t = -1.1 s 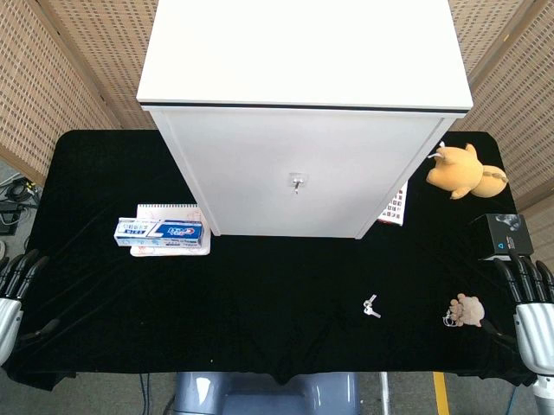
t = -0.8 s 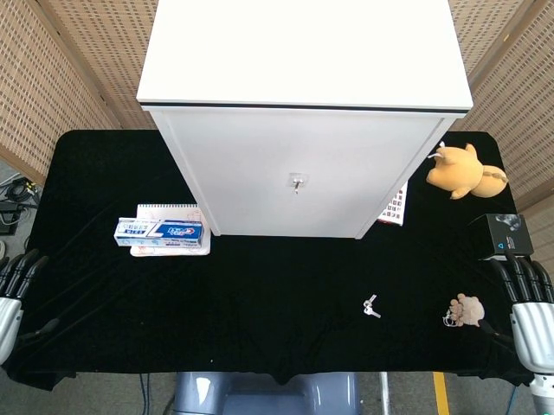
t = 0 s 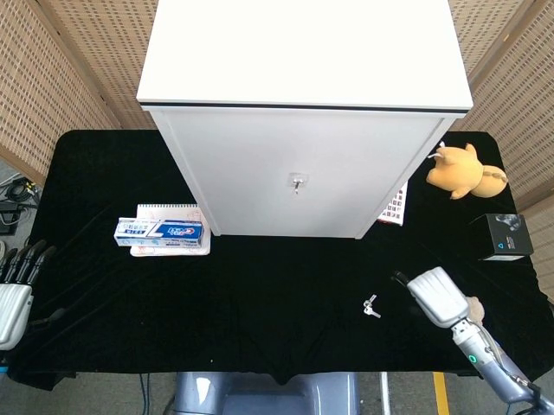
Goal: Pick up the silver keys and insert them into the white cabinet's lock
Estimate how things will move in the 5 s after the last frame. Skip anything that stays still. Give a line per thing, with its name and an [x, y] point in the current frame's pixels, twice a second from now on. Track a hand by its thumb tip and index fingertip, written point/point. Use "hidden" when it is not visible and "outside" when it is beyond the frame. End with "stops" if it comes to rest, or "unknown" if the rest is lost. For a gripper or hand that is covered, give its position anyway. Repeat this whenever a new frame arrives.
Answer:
right robot hand: [409, 309]/[391, 277] [378, 315]/[369, 303] [372, 313]/[364, 305] [371, 311]/[364, 304] [370, 310]/[365, 304] [370, 310]/[366, 304] [370, 309]/[366, 303] [359, 300]/[353, 294] [345, 290]/[339, 282] [317, 257]/[311, 248] [300, 227]/[295, 219]

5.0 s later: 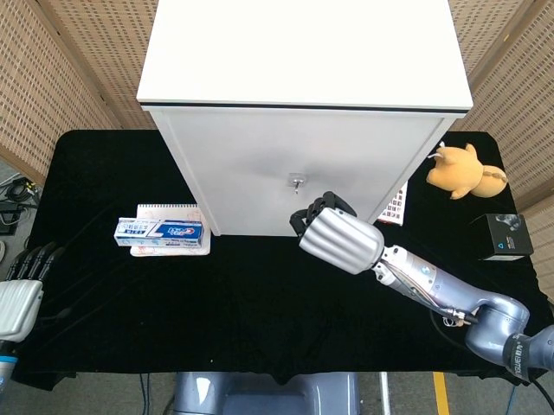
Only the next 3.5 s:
right robot hand: [300, 227]/[295, 219] [280, 224]/[274, 217] [278, 209]/[273, 202] [281, 205]/[276, 198] [285, 201]/[280, 195] [290, 200]/[284, 194] [293, 202]/[285, 195] [299, 207]/[291, 198]

